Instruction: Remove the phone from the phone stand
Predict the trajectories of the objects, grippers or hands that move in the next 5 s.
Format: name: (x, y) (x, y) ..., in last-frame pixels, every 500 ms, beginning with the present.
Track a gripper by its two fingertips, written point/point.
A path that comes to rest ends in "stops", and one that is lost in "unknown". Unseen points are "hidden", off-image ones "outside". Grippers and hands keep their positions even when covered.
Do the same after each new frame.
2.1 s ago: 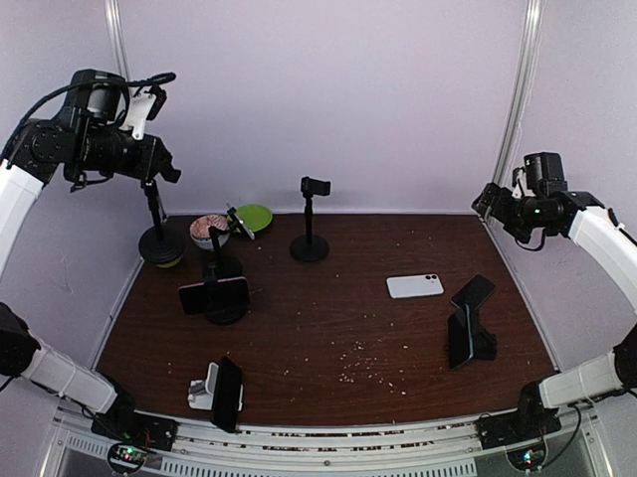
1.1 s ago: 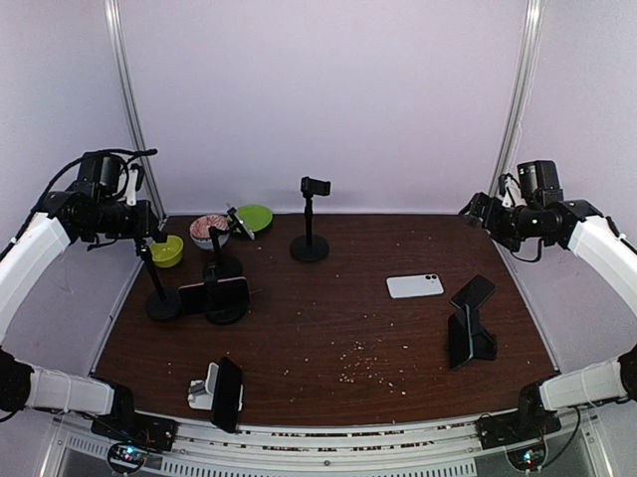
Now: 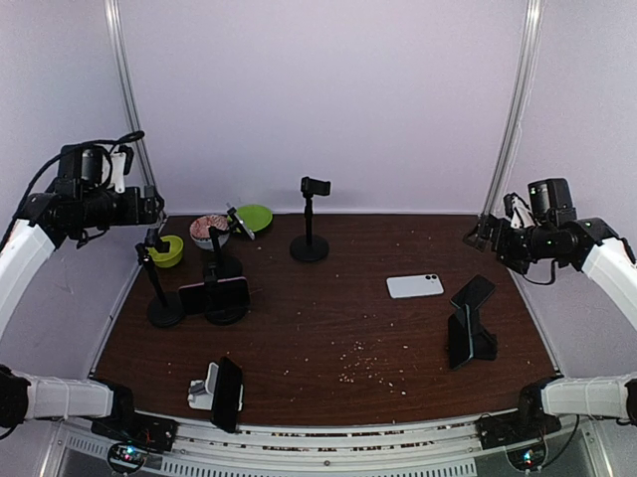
dark phone with teal edge: (461, 337) (461, 337) (461, 337) (461, 337) (460, 336) (457, 319) (443, 298) (412, 279) (379, 282) (359, 293) (353, 297)
robot's left gripper: (126, 206)/(162, 203) (126, 179)/(162, 178) (148, 185)/(180, 185) (192, 202)/(218, 197) (194, 200)/(220, 196) (188, 196)/(216, 194) (178, 193)/(207, 193) (159, 190)/(192, 196) (155, 192)/(189, 199) stops
robot's right gripper: (464, 239)/(494, 257) (461, 286)/(492, 303) (457, 338)/(487, 350) (458, 350)/(473, 356) (464, 351)/(469, 353) (462, 343)/(464, 344) (454, 311)/(456, 312) (419, 292)/(422, 293) (381, 296)/(384, 297) (362, 306)/(365, 307) (354, 311)/(357, 312)

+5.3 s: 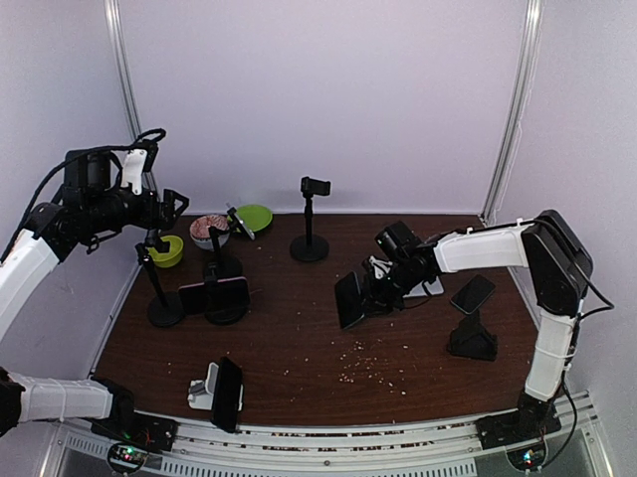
robot's left gripper: (153, 194)/(188, 202) (153, 195)/(188, 203) (155, 196)/(189, 205) (174, 202)/(208, 217) (175, 250)/(205, 264) (173, 328)/(197, 335) (178, 377)/(203, 379) (201, 400)/(222, 402) (207, 411)/(225, 413) (212, 417)/(223, 419) (214, 414)/(215, 414)
robot's right gripper: (354, 312)/(360, 313) (358, 315)/(367, 318) (365, 302)/(384, 304) (365, 274)/(399, 276) (365, 270)/(396, 272) (366, 274)/(396, 279) (376, 283)/(407, 288) (381, 286)/(411, 292) (385, 290)/(416, 296) (387, 296)/(418, 301) (388, 296)/(418, 302)

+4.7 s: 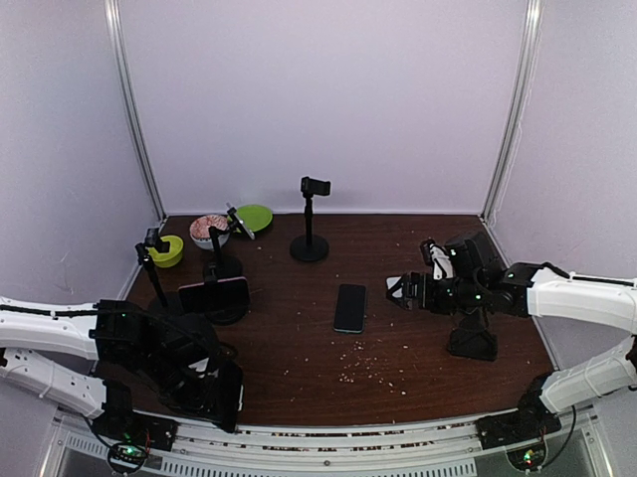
black phone: (228, 396) (229, 381) (244, 345) (291, 314) (322, 272) (321, 268) (323, 276) (322, 287) (321, 295) (321, 298) (319, 301)
robot's left gripper: (215, 418)/(220, 418) (213, 404)/(215, 404) (226, 372)/(228, 373) (268, 342)/(270, 342) (309, 288)/(310, 288) (314, 288)/(316, 288) (315, 296)/(317, 296) (314, 307)/(316, 307) (312, 309)/(319, 308) (307, 310)/(318, 309) (299, 308)/(317, 308)
robot's right gripper: (387, 296)/(418, 301) (388, 298)/(419, 304) (392, 291)/(421, 297) (397, 291)/(428, 297) (397, 290)/(430, 295) (386, 292)/(419, 296) (376, 290)/(409, 294) (375, 291)/(408, 295) stops

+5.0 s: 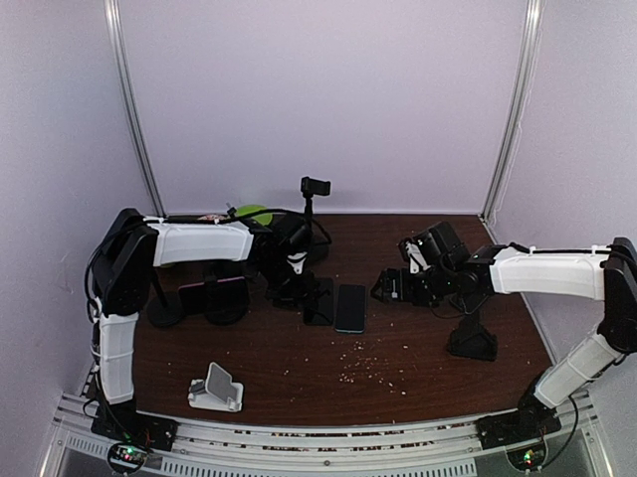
dark phone with purple edge: (214, 296) (214, 296) (214, 296) (214, 296) (214, 296) (214, 296) (214, 296) (214, 296) (213, 297) (215, 302) (239, 315)
black clamp phone stand with round base: (222, 300) (222, 300) (222, 300) (222, 300) (222, 300) (222, 300) (222, 300) (222, 300) (222, 300) (224, 302) (245, 317)
robot's left gripper: (298, 308)/(317, 308) (283, 270)/(318, 273) (253, 234)/(284, 249) (210, 246)/(235, 267) (190, 238)/(216, 257) (181, 231)/(208, 249) (179, 229)/(205, 245) (181, 229)/(207, 245) (182, 229)/(208, 245) (188, 232)/(212, 248) (199, 213)/(218, 231)
robot's right gripper: (372, 294)/(406, 298) (371, 286)/(404, 289) (378, 271)/(410, 269) (353, 259)/(379, 243) (306, 263)/(323, 237) (264, 287)/(276, 258) (250, 291)/(260, 261) (228, 306)/(235, 283) (224, 299)/(226, 292) (228, 298)/(229, 295) (253, 311)/(253, 308)

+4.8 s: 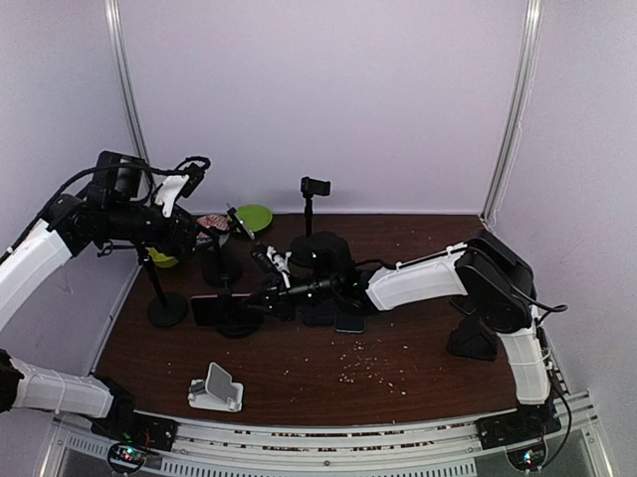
dark phone with purple edge: (226, 310) (264, 326) (301, 324) (328, 322) (328, 319) (314, 317) (306, 320) (298, 322) (299, 324) (301, 326) (305, 327)
black clamp phone stand with round base: (233, 312) (269, 327) (307, 324) (335, 321) (335, 317) (320, 313) (311, 313) stops
robot's left gripper: (196, 222)/(217, 240) (210, 219)/(225, 236) (245, 232)/(254, 253) (279, 239)/(283, 263) (298, 270)/(295, 297) (311, 295)/(306, 318) (294, 300)/(290, 324) (290, 304)/(289, 319) (290, 307)/(289, 317) (293, 307)/(292, 317) (296, 308)/(295, 319)
robot's right gripper: (242, 305)/(242, 302) (280, 321)/(281, 319) (323, 328)/(324, 325) (347, 315)/(348, 313) (346, 313)/(347, 311) (319, 319)/(320, 316) (304, 328)/(305, 325) (299, 318)/(300, 314) (300, 319)/(301, 315) (304, 320)/(306, 316) (315, 323)/(317, 319)

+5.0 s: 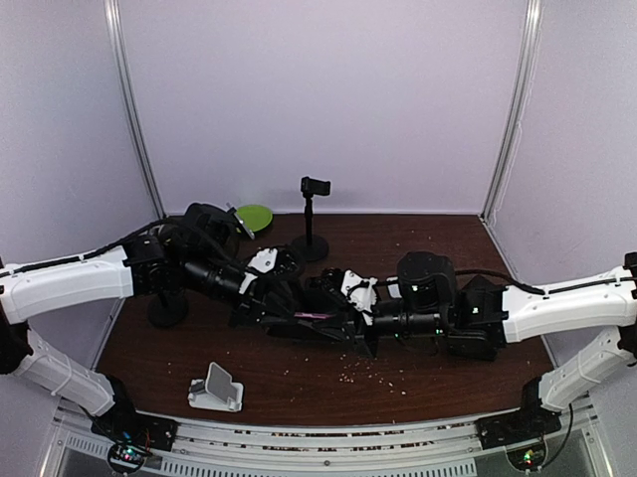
dark phone with purple edge: (305, 327) (307, 326) (310, 325) (312, 324) (316, 322) (323, 319) (330, 320) (349, 318) (373, 304) (395, 273) (390, 250)
black clamp phone stand with round base: (307, 312) (308, 311) (310, 310) (311, 309) (314, 307) (320, 304) (312, 304) (282, 314) (259, 318) (252, 311) (246, 313)
robot's left gripper: (296, 308)/(295, 319) (297, 308)/(296, 318) (300, 305)/(299, 316) (304, 305)/(303, 316) (307, 304)/(306, 315) (314, 300)/(313, 312) (310, 297)/(309, 308) (283, 300)/(284, 310) (274, 301)/(275, 310) (263, 298)/(266, 307) (259, 298)/(262, 306)
robot's right gripper: (315, 323)/(317, 319) (319, 323)/(320, 319) (324, 320)/(325, 316) (329, 320)/(330, 316) (334, 318)/(335, 314) (343, 315)/(344, 311) (351, 314)/(352, 310) (367, 310)/(368, 306) (383, 308)/(385, 305) (404, 270)/(406, 269) (397, 244)/(400, 244)

